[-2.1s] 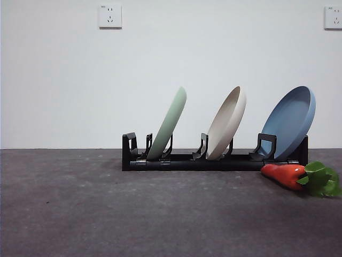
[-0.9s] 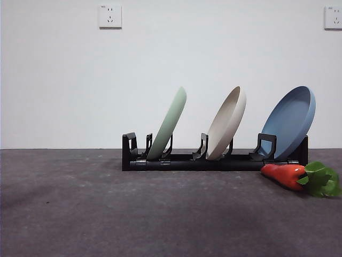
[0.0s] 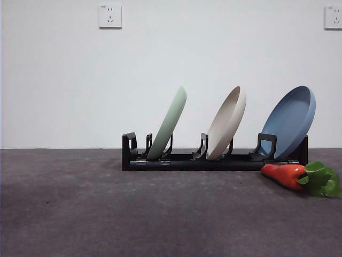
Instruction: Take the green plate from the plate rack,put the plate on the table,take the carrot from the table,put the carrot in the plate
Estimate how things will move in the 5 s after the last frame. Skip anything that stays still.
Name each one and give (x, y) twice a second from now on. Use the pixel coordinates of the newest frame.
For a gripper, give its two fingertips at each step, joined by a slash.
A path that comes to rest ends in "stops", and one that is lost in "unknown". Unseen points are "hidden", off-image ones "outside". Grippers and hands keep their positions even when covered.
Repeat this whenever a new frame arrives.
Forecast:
green plate: (167, 123) (167, 123) (167, 123) (167, 123) (167, 123) (168, 120) (166, 60) (152, 70) (168, 173) (172, 187) (172, 187)
left gripper: outside outside (118, 31)/(149, 3) (155, 98)/(186, 84) (170, 114)/(190, 112) (176, 105)/(182, 106) (175, 34)/(180, 37) (168, 55)/(172, 64) (183, 183)/(189, 196) (187, 207)/(196, 224) outside

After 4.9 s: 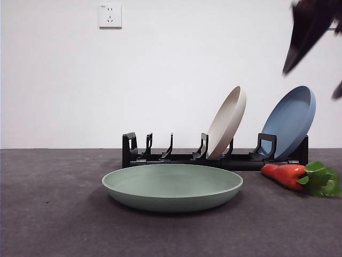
carrot with green leaves: (301, 178) (301, 178) (293, 147) (222, 136) (188, 182) stops
right gripper: (284, 74)/(333, 99) (261, 170)/(310, 168) (267, 146)/(292, 141) (200, 135)/(222, 130) (169, 188)/(191, 179) (165, 102)/(219, 117) outside outside outside outside outside

